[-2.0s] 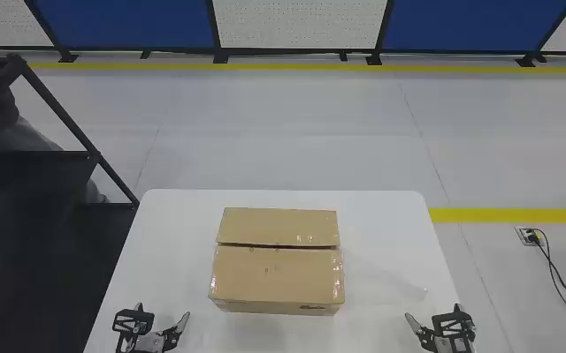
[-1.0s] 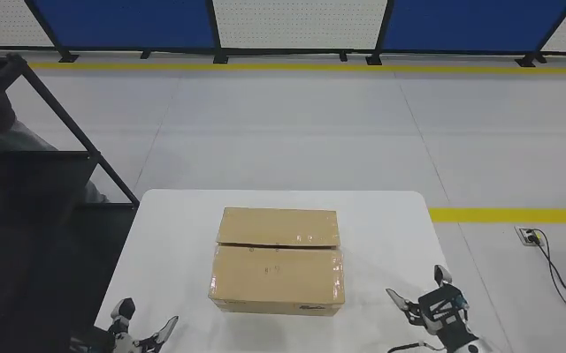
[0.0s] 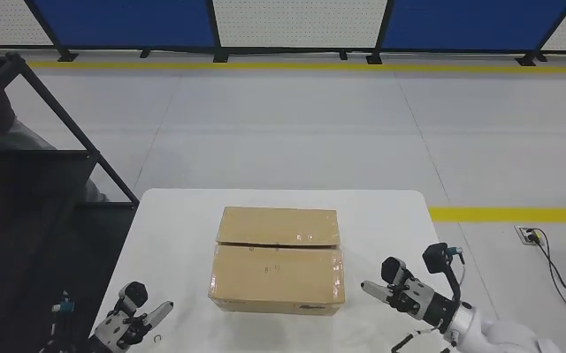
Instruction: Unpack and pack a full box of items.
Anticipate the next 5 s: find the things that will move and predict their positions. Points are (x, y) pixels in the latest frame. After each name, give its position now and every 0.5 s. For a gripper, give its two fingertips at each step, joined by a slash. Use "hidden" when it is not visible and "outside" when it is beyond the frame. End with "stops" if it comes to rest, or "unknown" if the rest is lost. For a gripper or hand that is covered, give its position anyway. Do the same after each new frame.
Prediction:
brown cardboard box: (277, 261) (277, 261) (277, 261) (277, 261) (277, 261) (277, 261) (277, 261) (274, 261) (273, 262) (272, 267) (272, 275)
robot's left gripper: (138, 286)/(172, 307) (137, 284)/(169, 302) (136, 282)/(168, 299) (128, 287)/(158, 301) (135, 285)/(166, 299) (140, 283)/(169, 293) (146, 276)/(160, 281) stops
robot's right gripper: (362, 287)/(385, 263) (360, 299)/(385, 290) (354, 290)/(380, 291) (360, 271)/(385, 276) (378, 288)/(382, 275) (371, 283)/(372, 270) (347, 260)/(349, 252) (340, 266)/(339, 256) (363, 297)/(338, 272) outside/(326, 313) outside/(327, 338)

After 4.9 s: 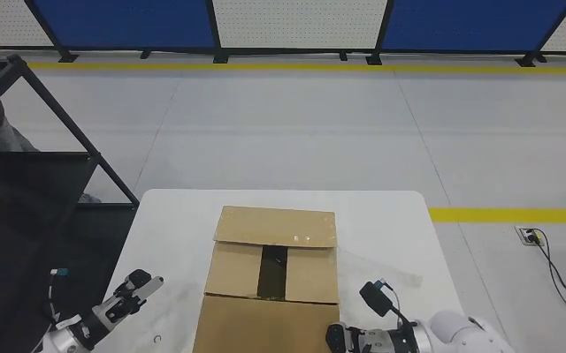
robot's left gripper: (146, 276)/(160, 281) (146, 276)/(160, 281) (146, 276)/(160, 281) (146, 276)/(160, 281) (146, 276)/(160, 281) (167, 270)/(167, 275) (178, 274)/(178, 272) (204, 277)/(209, 275) (189, 277)/(186, 278) (172, 285)/(162, 290) (161, 293)/(147, 298)
robot's right gripper: outside/(327, 336) outside/(322, 338) (328, 351)/(324, 326) (352, 342)/(342, 305) (363, 272)/(353, 265) (370, 232)/(343, 251) (370, 232)/(343, 251) (368, 220)/(347, 247) (347, 210)/(338, 242) (336, 204)/(328, 235) (337, 185)/(323, 218)

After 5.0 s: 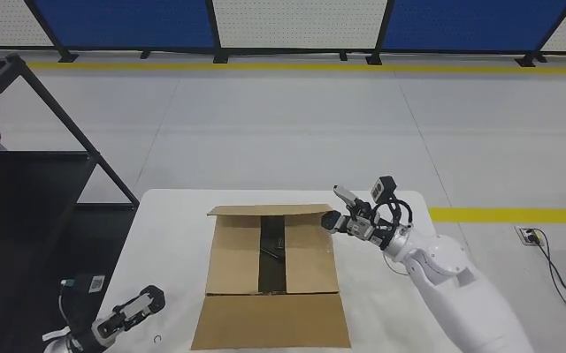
brown cardboard box: (272, 274) (272, 273) (272, 268) (272, 263) stops
robot's left gripper: (161, 293)/(147, 298) (155, 289)/(136, 296) (155, 289)/(136, 297) (141, 286)/(115, 295) stops
robot's right gripper: (337, 185)/(323, 218) (338, 174)/(326, 205) (333, 173)/(321, 204) (315, 155)/(310, 191) (312, 144)/(310, 183) (318, 139)/(313, 180) (310, 144)/(309, 185) (306, 152)/(309, 193) (307, 146)/(310, 188) (288, 148)/(288, 185) (282, 157)/(284, 193)

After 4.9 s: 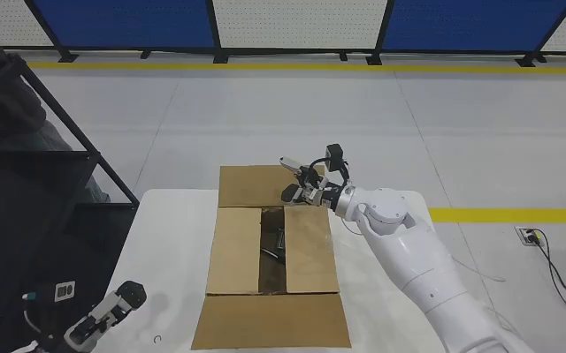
robot's left gripper: (140, 286)/(114, 296) (134, 282)/(109, 287) (131, 279)/(107, 284) (131, 279)/(107, 284) (131, 279)/(107, 284) (131, 279)/(107, 284) (120, 275)/(90, 283) (128, 284)/(92, 296) (165, 281)/(142, 283) (164, 282)/(145, 277) (177, 289)/(171, 276)
robot's right gripper: (282, 157)/(284, 193) (246, 215)/(272, 231) (238, 232)/(268, 248) (229, 231)/(256, 250) (208, 214)/(229, 232) (199, 202)/(218, 226) (169, 219)/(196, 242) (156, 235)/(189, 256) (160, 233)/(189, 255) (170, 204)/(193, 224) (203, 174)/(217, 188)

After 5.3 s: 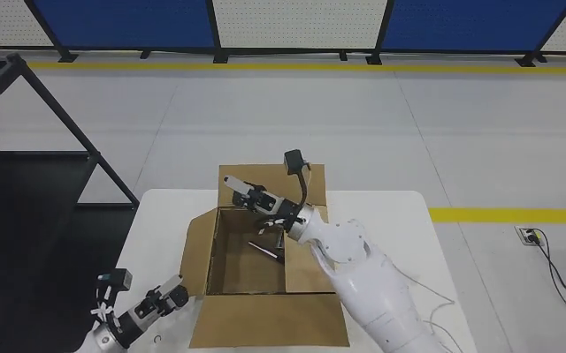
robot's left gripper: (183, 291)/(179, 276) (185, 290)/(181, 273) (187, 290)/(183, 272) (170, 287)/(157, 278) (167, 273)/(149, 274) (173, 259)/(164, 266) (182, 259)/(184, 264) (172, 254)/(186, 246) (179, 262)/(197, 239) (196, 263)/(208, 238) (186, 258)/(196, 232)
robot's right gripper: (227, 179)/(237, 191) (239, 188)/(248, 199) (251, 184)/(258, 195) (260, 183)/(263, 196) (282, 192)/(281, 204) (314, 206)/(303, 214) (317, 209)/(305, 221) (314, 210)/(302, 222) (327, 216)/(311, 225) (324, 214)/(308, 221) (323, 213)/(308, 221)

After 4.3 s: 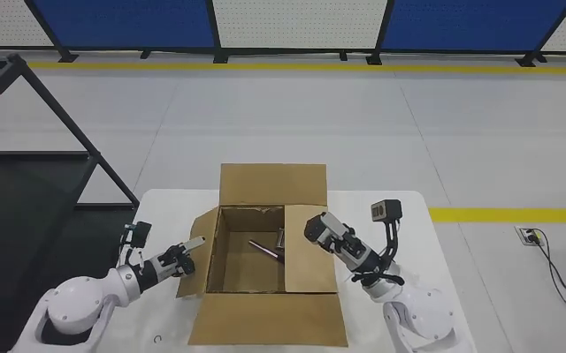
robot's left gripper: (190, 263)/(203, 237) (195, 262)/(207, 236) (163, 247)/(176, 225) (157, 232)/(158, 223) (236, 235)/(254, 225) (241, 238)/(263, 229) (265, 246)/(289, 234) (282, 248)/(308, 233) (293, 249)/(321, 236) (308, 235)/(338, 230) (334, 228)/(369, 228)
robot's right gripper: (325, 214)/(309, 222) (325, 215)/(309, 222) (322, 212)/(306, 220) (328, 214)/(310, 221) (343, 223)/(322, 227) (344, 222)/(323, 228) (414, 227)/(367, 223) (452, 235)/(391, 221) (435, 241)/(380, 229) (384, 283)/(343, 267) (369, 291)/(339, 274)

